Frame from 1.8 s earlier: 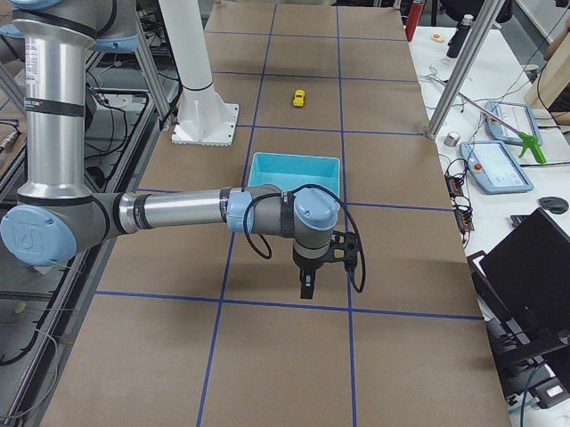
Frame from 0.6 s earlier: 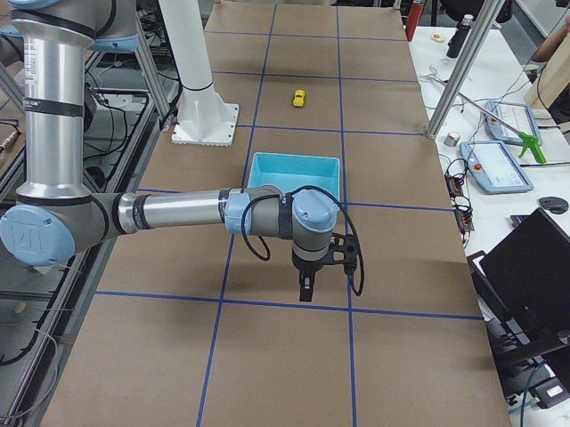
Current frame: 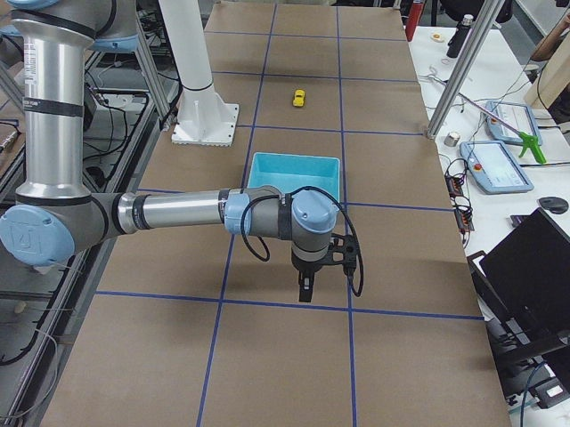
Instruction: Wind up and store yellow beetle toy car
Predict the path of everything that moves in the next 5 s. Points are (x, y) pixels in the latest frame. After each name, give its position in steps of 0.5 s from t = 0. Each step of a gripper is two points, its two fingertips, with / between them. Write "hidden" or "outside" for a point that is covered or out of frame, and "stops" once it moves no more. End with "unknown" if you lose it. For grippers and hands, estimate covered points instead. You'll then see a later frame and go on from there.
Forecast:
robot's left gripper: outside outside/(304, 0) outside/(305, 3) (310, 15)/(299, 20) (309, 35)/(294, 40) (308, 45)/(291, 51) (308, 49)/(291, 54) (319, 68)/(301, 69) (324, 80)/(306, 78) (311, 90)/(293, 89) (307, 97)/(289, 95)

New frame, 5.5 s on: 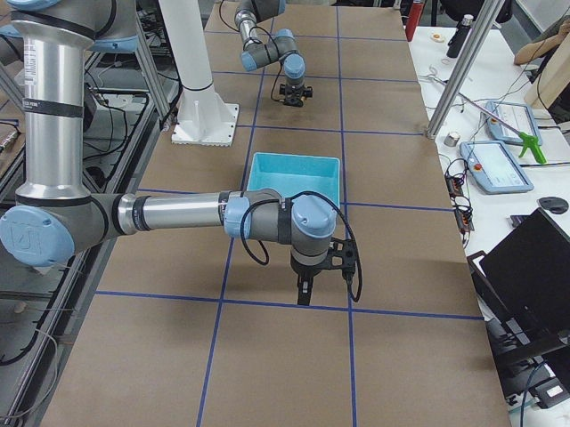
yellow beetle toy car: (298, 98) hidden hidden hidden hidden hidden hidden hidden hidden (300, 74) (300, 74)
robot's left gripper: (308, 101)/(290, 99) (312, 103)/(294, 101) (312, 104)/(294, 102) (312, 105)/(295, 103) (311, 105)/(297, 103) (309, 104)/(299, 104) (312, 98)/(302, 98) (315, 85)/(305, 85) (310, 81)/(301, 80) (307, 81)/(297, 80) (305, 82)/(296, 81)

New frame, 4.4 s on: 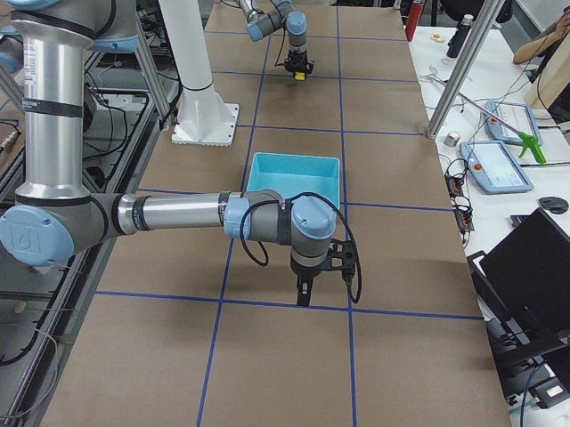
yellow beetle toy car: (300, 74) (300, 74) (300, 74) (299, 73) (298, 70) (297, 67) (296, 65) (294, 64) (294, 70) (294, 76) (294, 82)
robot's left gripper: (308, 81)/(298, 80) (305, 81)/(296, 80) (306, 82)/(297, 81) (307, 80)/(298, 79) (306, 77)/(297, 76) (305, 74)/(296, 73) (303, 73)/(294, 72) (301, 73)/(292, 71) (301, 70)/(292, 68) (306, 66)/(293, 64) (310, 59)/(294, 58)

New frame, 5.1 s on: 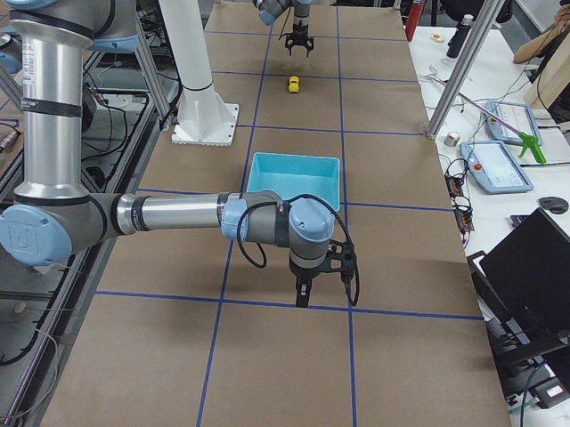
yellow beetle toy car: (294, 84) (293, 99) (292, 115) stops
robot's left gripper: (310, 58)/(294, 57) (311, 48)/(296, 48) (306, 30)/(294, 35) (305, 16)/(298, 22) (304, 3)/(303, 10) outside/(303, 3) stops
robot's right gripper: (305, 269)/(302, 302) (305, 269)/(302, 301) (306, 268)/(304, 300) (324, 229)/(328, 260) (343, 152)/(358, 175) (311, 111)/(327, 125) (291, 109)/(311, 116) (281, 112)/(300, 117) (277, 111)/(296, 114) (278, 113)/(297, 116) (288, 114)/(307, 115)

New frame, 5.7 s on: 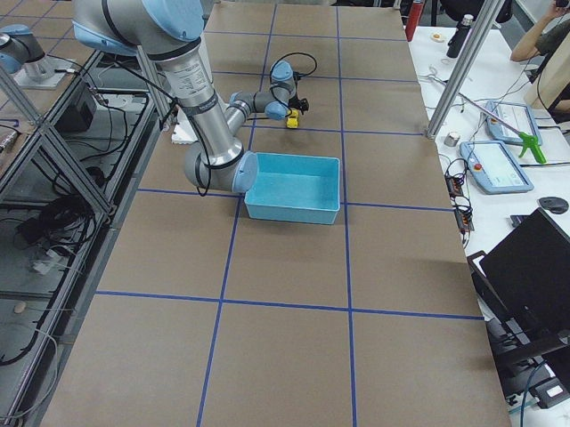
yellow beetle toy car: (292, 119) (292, 119) (292, 119) (292, 113) (292, 107) (294, 101) (307, 102) (315, 108) (308, 138) (300, 167) (294, 186)
robot's right gripper: (285, 114)/(304, 114) (286, 114)/(304, 114) (286, 116)/(305, 116) (286, 116)/(303, 117) (288, 114)/(297, 115) (295, 93)/(304, 96) (313, 94)/(324, 97) (308, 140)/(320, 142) (302, 164)/(314, 165) (294, 175)/(306, 175) (289, 182)/(300, 183)

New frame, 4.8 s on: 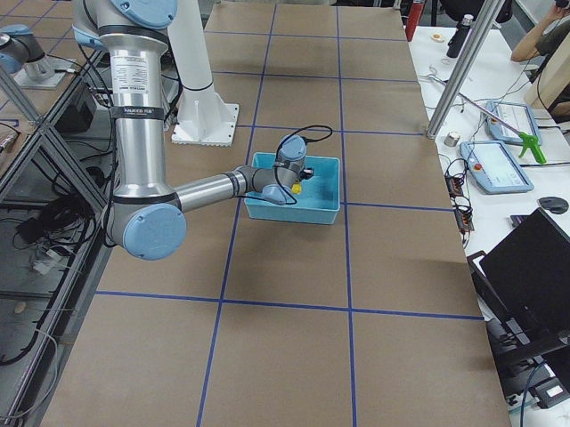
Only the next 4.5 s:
robot's right gripper: (290, 180)/(302, 180) (287, 184)/(299, 184) (280, 174)/(303, 176) (292, 145)/(313, 159) (320, 171)/(330, 196) (313, 220)/(312, 249) (299, 267)/(297, 298) stops

